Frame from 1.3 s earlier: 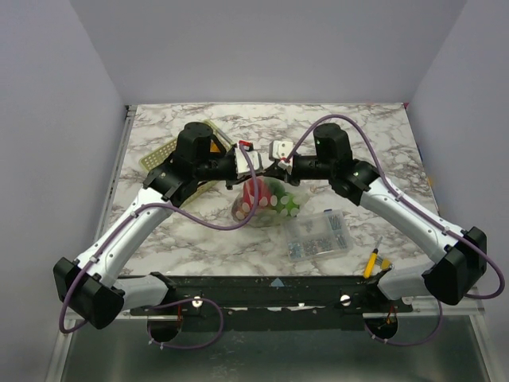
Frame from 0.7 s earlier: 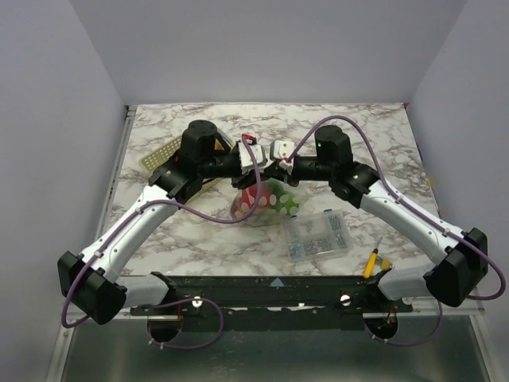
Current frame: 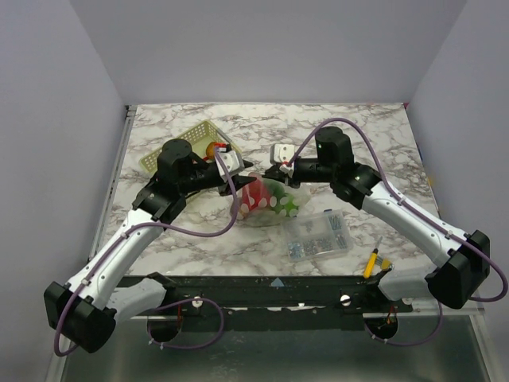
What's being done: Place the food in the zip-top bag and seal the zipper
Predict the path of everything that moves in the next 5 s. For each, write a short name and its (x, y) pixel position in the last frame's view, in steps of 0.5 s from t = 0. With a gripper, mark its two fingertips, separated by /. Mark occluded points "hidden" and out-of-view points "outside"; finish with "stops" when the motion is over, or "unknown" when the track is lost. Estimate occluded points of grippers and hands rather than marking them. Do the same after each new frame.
polka-dot zip-top bag with food: (268, 201) (268, 201) (268, 201) (268, 201) (266, 200) (263, 193) (262, 189) (259, 189) (256, 190) (256, 191) (263, 185)
robot's left gripper: (253, 166)/(257, 177) (259, 172)/(259, 173) (259, 174)/(259, 174) (258, 173)/(258, 173) (249, 170)/(249, 170) (239, 164)/(239, 165) (236, 162)/(237, 162) (237, 163)/(237, 163) (238, 163)/(238, 164) (239, 164)/(240, 165) (228, 149)/(243, 169)
robot's right gripper: (261, 175)/(261, 175) (262, 175)/(262, 175) (260, 175)/(261, 162) (258, 172)/(258, 172) (270, 170)/(270, 170) (297, 161)/(297, 161) (308, 160)/(308, 160) (304, 164)/(310, 152) (267, 168)/(268, 148) (254, 170)/(253, 165) (263, 159)/(263, 159)

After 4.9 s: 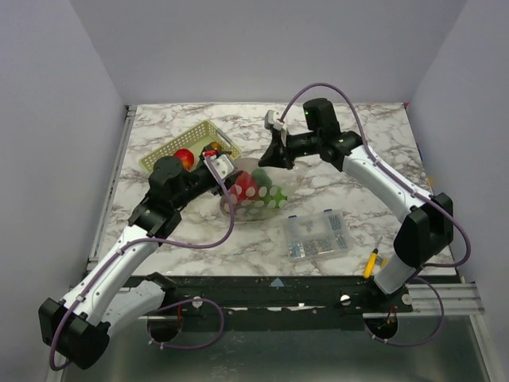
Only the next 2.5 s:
polka-dot zip-top bag with food: (259, 189) (289, 166) (338, 157) stops
robot's left gripper: (231, 153)/(243, 170) (204, 137)/(229, 157) (199, 135)/(226, 153) (198, 133)/(229, 151) (176, 144)/(209, 158) (137, 168)/(172, 178)
robot's right gripper: (259, 163)/(259, 163) (310, 142)/(310, 142) (368, 151)/(369, 151) (369, 143)/(389, 156) (345, 135)/(368, 147) (372, 160)/(394, 163)

